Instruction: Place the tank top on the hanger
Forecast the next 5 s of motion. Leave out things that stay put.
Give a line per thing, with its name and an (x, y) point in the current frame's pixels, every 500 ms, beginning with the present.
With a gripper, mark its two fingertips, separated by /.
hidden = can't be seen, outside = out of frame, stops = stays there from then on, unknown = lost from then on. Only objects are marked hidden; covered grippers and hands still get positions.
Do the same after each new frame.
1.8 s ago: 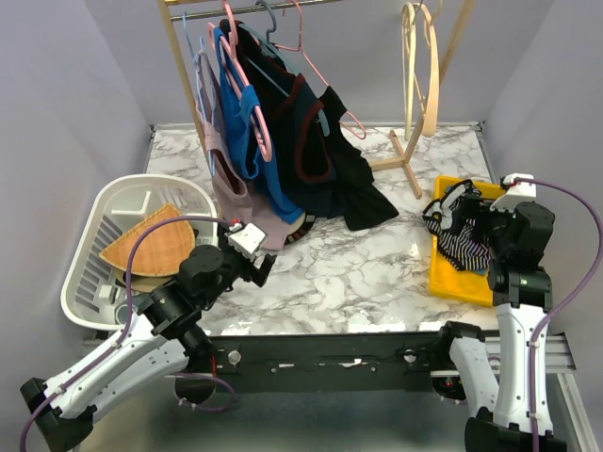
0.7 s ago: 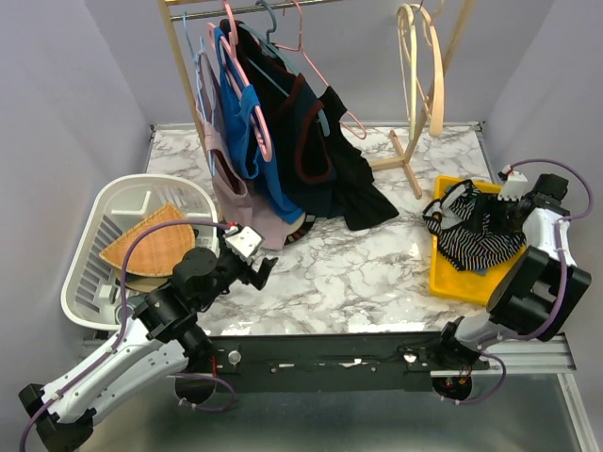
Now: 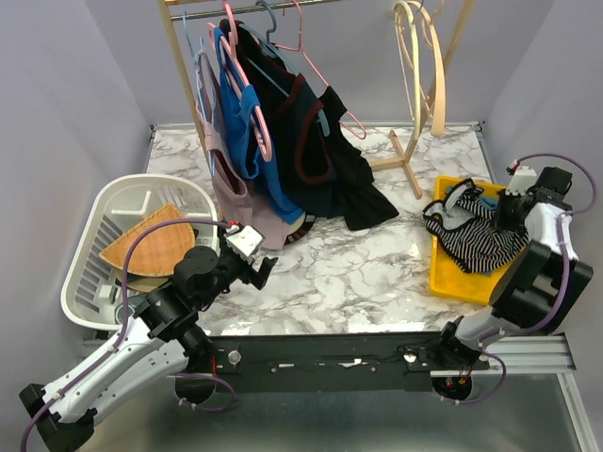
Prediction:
black and white striped tank top: (472, 229) (506, 188) (435, 202) (388, 245) (355, 277) (356, 275) (354, 275) (352, 274) (350, 272) (339, 271) (340, 269)
robot's left gripper: (251, 234)/(277, 257) (249, 233)/(276, 256) (257, 236)/(283, 258) (275, 246)/(299, 264) (313, 296)/(338, 316) (317, 312)/(337, 325) (322, 317)/(322, 317) (318, 302)/(318, 302) (314, 300)/(314, 300) (310, 267)/(310, 267) (308, 244)/(308, 244)
robot's right gripper: (493, 224)/(493, 224) (532, 172)/(532, 172) (450, 187)/(450, 187) (379, 243)/(389, 224) (380, 259)/(389, 235) (380, 295)/(379, 260) (376, 314)/(366, 284) (356, 325)/(347, 312) (349, 314)/(349, 314) (372, 253)/(372, 253) (416, 225)/(416, 225)

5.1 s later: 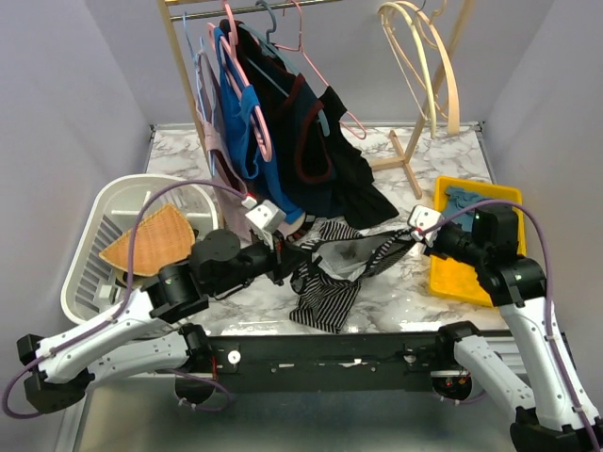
cream hanger with metal hook: (416, 57) (416, 58) (416, 57) (417, 57) (417, 56) (416, 54) (416, 52) (417, 51) (427, 51) (415, 112) (399, 227)
robot's left gripper: (310, 254)/(310, 254) (307, 273)/(327, 283) (303, 246)/(326, 270) (284, 249)/(306, 275) (277, 246)/(299, 273) (277, 246)/(299, 273) (279, 247)/(300, 275) (280, 249)/(301, 277) (280, 250)/(301, 278) (279, 248)/(299, 275) (283, 250)/(301, 281)
robot's right gripper: (414, 229)/(414, 229) (407, 263)/(409, 256) (406, 251)/(418, 224) (425, 150)/(456, 127) (418, 87)/(447, 77) (416, 84)/(430, 81) (418, 80)/(422, 79) (418, 82)/(423, 81) (429, 79)/(434, 77) (433, 152)/(437, 149) (430, 252)/(433, 248)

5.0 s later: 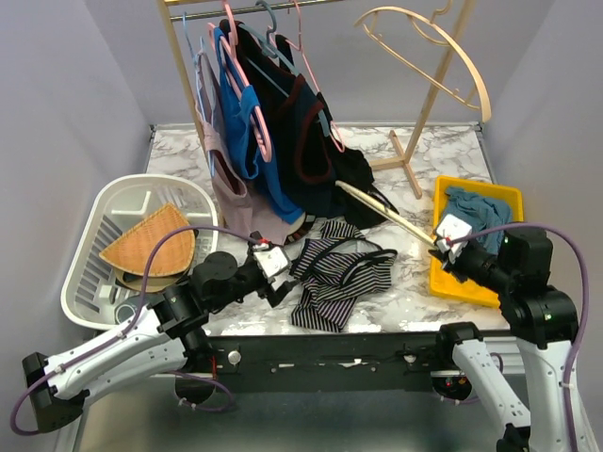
cream hanger with metal hook: (400, 224) (374, 261) (360, 278) (364, 285) (369, 287) (383, 274) (401, 259) (402, 261) (401, 263) (395, 251) (389, 248)
robot's left gripper: (282, 249)/(300, 280) (301, 253)/(309, 290) (312, 280)/(313, 289) (323, 291)/(323, 292) (341, 297)/(341, 297) (314, 257)/(332, 286) (277, 263)/(303, 274) (289, 260)/(304, 266) (301, 263)/(301, 263) (308, 249)/(308, 249) (314, 234)/(314, 234)
robot's right gripper: (431, 248)/(434, 244) (411, 285)/(411, 280) (396, 282)/(396, 277) (389, 288)/(384, 262) (378, 302)/(369, 283) (380, 281)/(379, 279) (399, 262)/(399, 260) (398, 263)/(399, 261) (397, 265)/(397, 262) (396, 255)/(396, 253) (391, 246)/(391, 243)

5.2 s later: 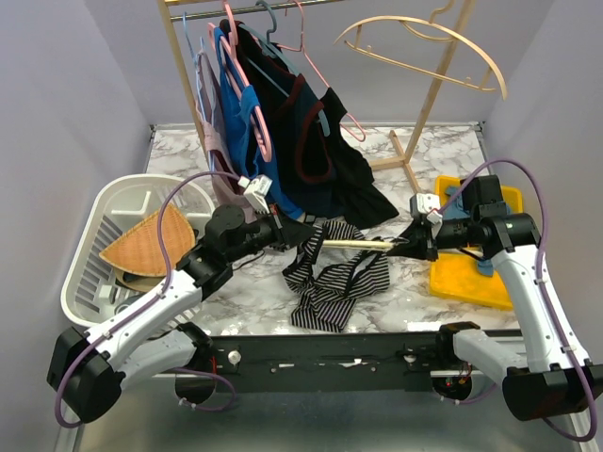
black and white striped tank top: (335, 275) (311, 271) (310, 270) (314, 269) stops
cream hanger with metal hook: (386, 247) (379, 233) (377, 243) (360, 235) (355, 231) (355, 237) (354, 242) (350, 240) (334, 231) (323, 219) (320, 213)
robot's left gripper: (315, 229)/(315, 229) (308, 216)/(308, 216) (310, 223)/(310, 223) (325, 212)/(325, 212) (313, 189)/(330, 206) (303, 206)/(311, 246) (326, 225)/(326, 262) (321, 245)/(321, 246) (299, 255)/(300, 256) (297, 249)/(298, 250) (294, 246)/(295, 247)
robot's right gripper: (387, 249)/(387, 247) (383, 236)/(382, 233) (378, 245)/(378, 242) (365, 238)/(364, 236) (362, 231)/(361, 229) (363, 243)/(362, 241) (363, 248)/(362, 245) (362, 249)/(360, 242) (376, 251)/(381, 221) (359, 252)/(368, 250) (347, 254)/(357, 264)

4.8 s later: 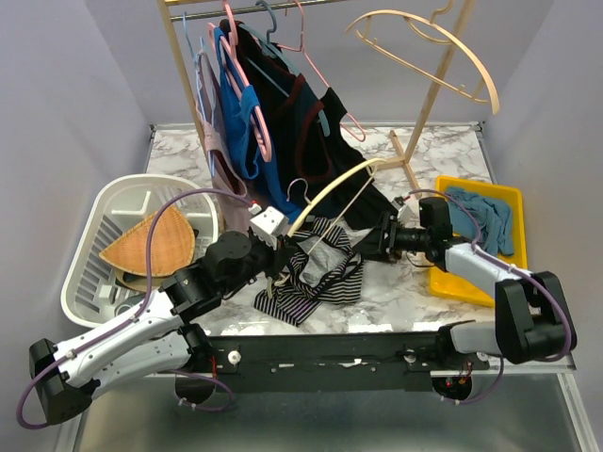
black and white striped tank top: (315, 272) (315, 272) (316, 272) (330, 266) (348, 256) (350, 255) (351, 255) (351, 255) (352, 255) stops
cream hanger with metal hook: (320, 213) (320, 213) (319, 213) (314, 214) (325, 219) (331, 224) (330, 226) (329, 228) (331, 230) (334, 233) (340, 235)
robot's left gripper: (295, 246)/(296, 247) (294, 246)/(295, 247) (293, 246)/(294, 247) (285, 248)/(286, 249) (289, 251)/(290, 252) (292, 257)/(293, 258) (288, 258)/(289, 259) (287, 257)/(287, 259) (287, 256)/(288, 257) (292, 262)/(292, 264) (303, 264)/(304, 265)
robot's right gripper: (353, 248)/(363, 256) (342, 257)/(346, 261) (342, 254)/(345, 257) (384, 215)/(384, 215) (425, 194)/(425, 194) (428, 189)/(428, 189) (436, 186)/(436, 186) (436, 187)/(436, 187) (437, 186)/(437, 186) (437, 185)/(437, 185) (430, 191)/(430, 191)

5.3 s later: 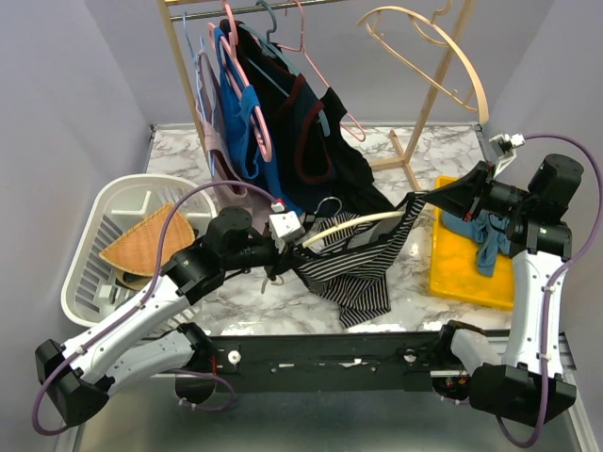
black and white striped tank top: (356, 257) (357, 258) (351, 267) (351, 267) (351, 268) (357, 262) (382, 232) (407, 182) (420, 148) (434, 135) (443, 132)
cream hanger with metal hook: (343, 234) (351, 222) (351, 238) (351, 238) (352, 243) (382, 229) (425, 187) (457, 127) (476, 83) (496, 59) (509, 49)
robot's left gripper: (307, 257)/(307, 258) (313, 238)/(313, 239) (309, 248)/(309, 250) (308, 247)/(308, 248) (307, 245)/(307, 247) (286, 206)/(303, 242) (260, 228)/(283, 258) (288, 250)/(307, 276) (348, 247)/(367, 272) (375, 218)/(398, 241) (335, 225)/(358, 253)
robot's right gripper: (424, 195)/(424, 195) (436, 189)/(460, 164) (429, 228)/(445, 185) (410, 242)/(416, 204) (400, 246)/(400, 241) (415, 264)/(416, 260) (456, 226)/(460, 223) (493, 163)/(498, 161) (508, 133)/(513, 130) (532, 109)/(539, 105) (562, 100)/(570, 97)

